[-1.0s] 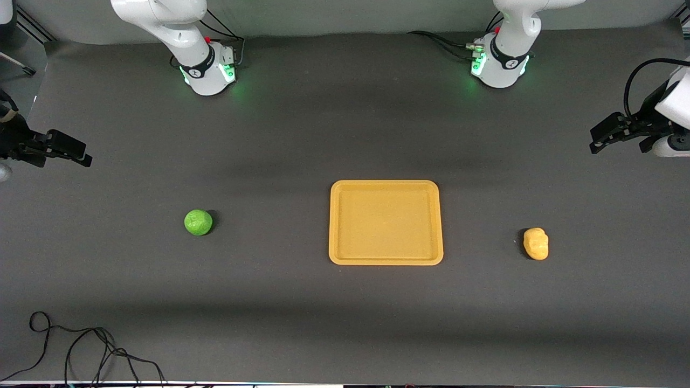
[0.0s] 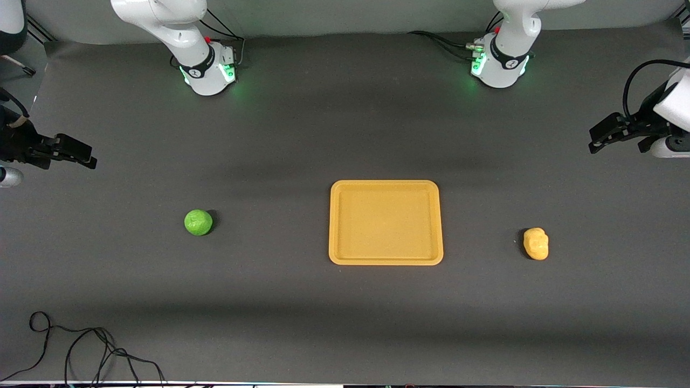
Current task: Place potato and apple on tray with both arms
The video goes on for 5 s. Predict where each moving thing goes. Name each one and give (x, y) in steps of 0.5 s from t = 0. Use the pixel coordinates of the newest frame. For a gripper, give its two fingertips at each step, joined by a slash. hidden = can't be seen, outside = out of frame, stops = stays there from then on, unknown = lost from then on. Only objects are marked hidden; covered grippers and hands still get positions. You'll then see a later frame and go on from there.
green apple: (198, 222) (198, 222) (198, 222) (199, 222) (199, 222) (199, 222) (196, 226) (226, 225) (274, 224) (295, 223) (320, 221)
yellow potato: (536, 244) (536, 244) (536, 244) (536, 244) (535, 244) (534, 244) (546, 234) (508, 217) hidden hidden hidden
robot's left gripper: (593, 150)/(639, 149) (586, 168)/(630, 168) (556, 221)/(592, 221) (524, 243)/(556, 245) (521, 245)/(551, 247) (524, 245)/(543, 247) (536, 235)/(557, 236) (497, 220)/(519, 218) (429, 223)/(449, 221) (420, 230)/(438, 227) (413, 228)/(437, 225)
robot's right gripper: (52, 166)/(95, 165) (87, 194)/(125, 193) (134, 214)/(166, 213) (154, 216)/(185, 215) (174, 217)/(203, 216) (185, 219)/(209, 218) (185, 225)/(206, 225) (214, 224)/(237, 223) (263, 221)/(286, 219) (279, 221)/(301, 219) (307, 216)/(330, 217)

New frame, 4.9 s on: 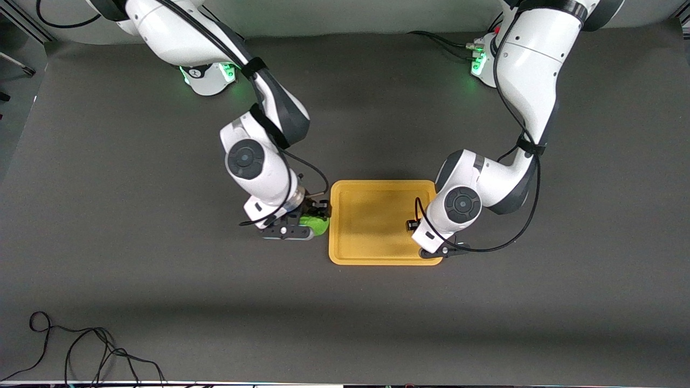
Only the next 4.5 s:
green apple: (314, 221) (348, 219) (362, 222) (371, 225) stops
robot's left gripper: (414, 228)/(438, 225) (417, 231)/(447, 227) (498, 210)/(536, 210) (579, 172)/(625, 172) (587, 168)/(633, 167) (622, 166)/(670, 166) (603, 165)/(650, 165) (589, 164)/(635, 164) stops
robot's right gripper: (301, 217)/(324, 218) (336, 215)/(358, 217) (361, 215)/(382, 217) (359, 219)/(381, 223) (337, 218)/(367, 222) (239, 214)/(272, 217) (160, 190)/(193, 198) (89, 186)/(127, 190) (73, 161)/(112, 167) (91, 169)/(128, 174)

